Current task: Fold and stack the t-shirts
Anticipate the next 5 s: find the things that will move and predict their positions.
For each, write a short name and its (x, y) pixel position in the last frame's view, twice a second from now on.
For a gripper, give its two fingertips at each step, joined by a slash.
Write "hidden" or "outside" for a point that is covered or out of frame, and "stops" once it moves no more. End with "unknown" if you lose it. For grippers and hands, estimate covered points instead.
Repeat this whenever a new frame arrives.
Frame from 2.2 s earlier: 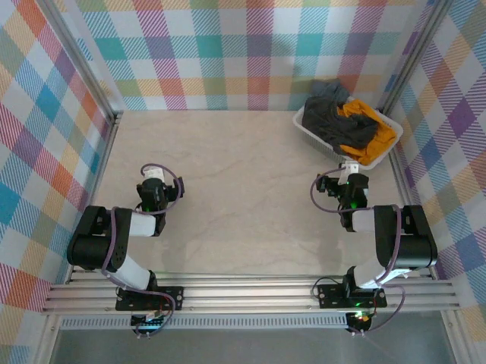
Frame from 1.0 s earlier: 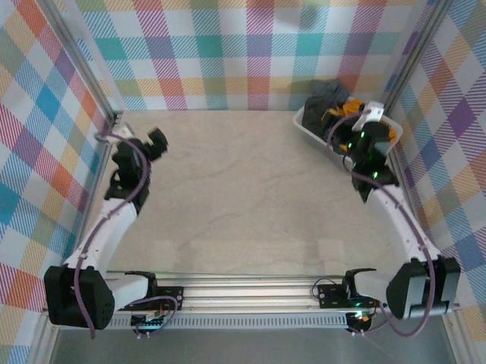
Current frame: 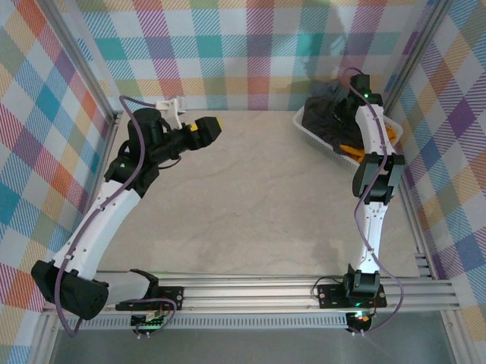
dark charcoal t-shirt: (336, 124) (335, 122) (326, 116) (277, 92) (245, 194) (223, 199) (202, 203) (193, 205) (193, 205) (185, 204) (178, 203)
robot's left gripper: (203, 127)/(220, 122) (198, 129)/(215, 125) (196, 134)/(212, 129) (185, 138)/(202, 131) (169, 156)/(187, 147) (196, 193)/(211, 188) (169, 193)/(182, 188) (185, 210)/(205, 200) (207, 225)/(223, 215) (220, 216)/(223, 215) (189, 170)/(189, 170)
robot's right gripper: (337, 119)/(340, 123) (342, 119)/(342, 119) (329, 87)/(329, 87) (316, 14)/(316, 14) (232, 138)/(232, 138) (213, 151)/(213, 151) (154, 132)/(160, 133) (225, 162)/(240, 167) (274, 179)/(287, 188) (274, 179)/(286, 189) (273, 184)/(285, 194)

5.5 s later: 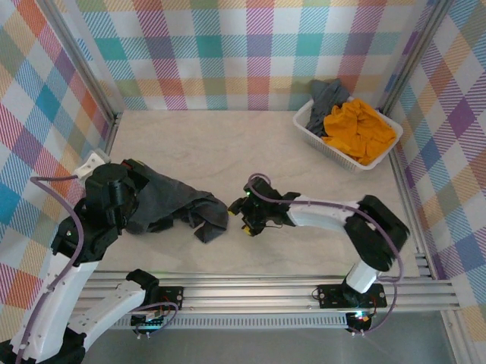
dark charcoal t-shirt: (170, 202) (165, 200) (157, 196) (219, 119) (208, 168) (210, 180) stops
robot's left gripper: (135, 162)/(135, 162) (129, 157)/(129, 157) (127, 140)/(127, 140) (120, 60)/(120, 60) (141, 177)/(147, 161) (159, 211)/(165, 200) (165, 206)/(170, 199) stops
robot's right gripper: (232, 212)/(243, 226) (217, 199)/(222, 218) (225, 191)/(225, 191) (279, 80)/(279, 80) (280, 169)/(290, 180) (283, 189)/(292, 197) (308, 198)/(316, 207) (303, 200)/(310, 207) (305, 204)/(312, 208) (306, 207)/(312, 211) (311, 200)/(311, 200)

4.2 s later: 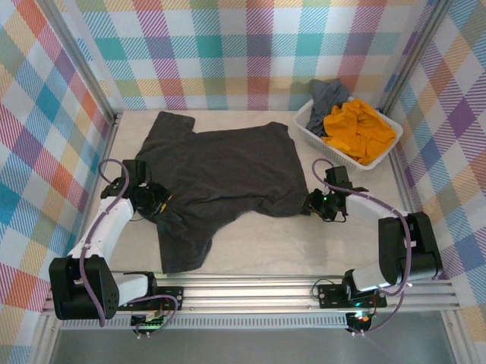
robot's left gripper: (164, 204)/(169, 197) (164, 203)/(169, 196) (164, 203)/(168, 197) (164, 205)/(168, 199) (163, 204)/(167, 197) (162, 210)/(166, 202) (161, 226)/(167, 217) (163, 222)/(170, 213) (166, 217)/(172, 210) (169, 219)/(174, 214) (170, 210)/(170, 210)
robot's right gripper: (306, 205)/(313, 210) (308, 208)/(310, 209) (314, 199)/(314, 199) (322, 225)/(326, 228) (314, 220)/(318, 231) (310, 222)/(311, 228) (323, 192)/(323, 192) (322, 186)/(322, 186) stops

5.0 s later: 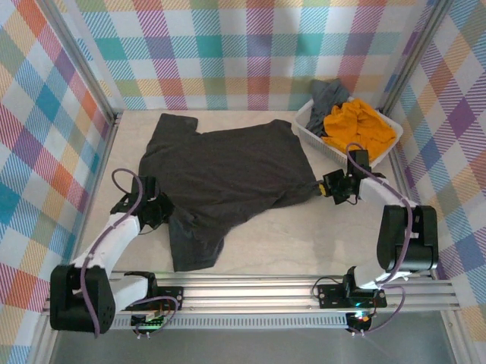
dark charcoal t-shirt: (216, 179) (208, 164) (199, 149) (213, 186) (176, 73) (196, 155) (198, 168) (210, 172) (209, 178) (207, 182) (202, 184)
robot's left gripper: (169, 210)/(170, 210) (145, 158)/(145, 157) (62, 103)/(62, 102) (108, 89)/(108, 89) (64, 37)/(64, 36) (152, 203)/(153, 198) (151, 220)/(153, 214) (147, 225)/(147, 225) (123, 231)/(123, 231) (131, 229)/(131, 229) (118, 212)/(121, 200)
robot's right gripper: (322, 188)/(322, 188) (330, 147)/(330, 147) (352, 99)/(352, 99) (323, 81)/(323, 81) (324, 26)/(324, 26) (298, 161)/(298, 161) (302, 181)/(302, 181) (321, 188)/(321, 188) (309, 196)/(309, 196) (311, 206)/(311, 206) (303, 186)/(312, 191)

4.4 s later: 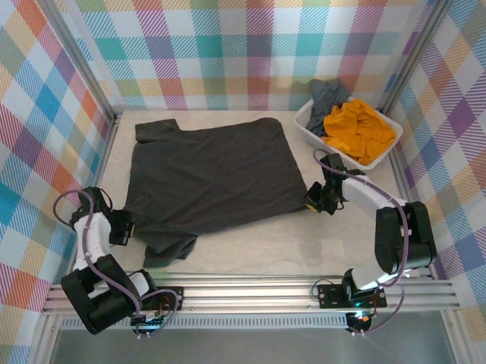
dark charcoal t-shirt: (208, 182) (203, 184) (197, 186) (193, 187) (192, 187) (191, 187) (212, 176) (216, 174) (216, 174) (217, 174) (219, 172)
white laundry basket: (348, 133) (348, 133) (348, 133) (348, 133) (348, 133) (348, 133) (356, 133) stops
blue-gray t-shirt: (327, 104) (327, 104) (327, 104) (327, 104) (327, 104) (327, 104) (337, 103) stops
robot's left gripper: (131, 231)/(131, 230) (113, 218)/(116, 205) (153, 198)/(157, 191) (124, 207)/(126, 200) (128, 190)/(131, 181) (147, 186)/(150, 179) (171, 164)/(175, 157) (147, 181)/(153, 172) (162, 247)/(166, 241) (167, 245)/(172, 238) (165, 248)/(170, 241)
robot's right gripper: (311, 206)/(311, 206) (311, 191)/(320, 197) (280, 184)/(286, 187) (262, 181)/(269, 185) (247, 165)/(254, 169) (257, 157)/(263, 161) (282, 150)/(288, 155) (271, 155)/(282, 160) (294, 202)/(302, 208) (301, 195)/(308, 200) (310, 179)/(319, 184)

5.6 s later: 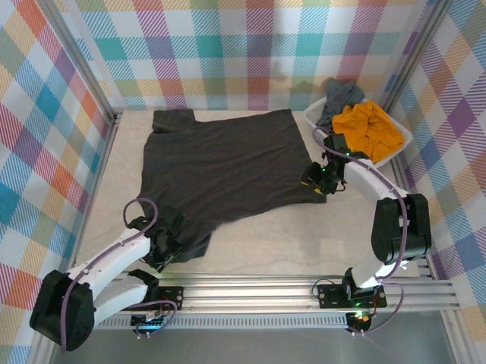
robot's left gripper: (163, 265)/(172, 256) (183, 242)/(183, 242) (184, 242)/(184, 242) (181, 246)/(182, 246) (162, 243)/(175, 228) (154, 243)/(159, 233) (142, 220)/(147, 211) (170, 264)/(176, 258) (177, 257)/(177, 257) (167, 254)/(167, 253) (165, 252)/(165, 252)
robot's right gripper: (304, 182)/(313, 188) (297, 186)/(306, 191) (298, 186)/(307, 191) (302, 187)/(311, 192) (303, 191)/(312, 196) (301, 199)/(310, 205) (310, 197)/(318, 203) (317, 196)/(325, 203) (319, 194)/(326, 201) (324, 198)/(330, 205) (322, 202)/(327, 208)

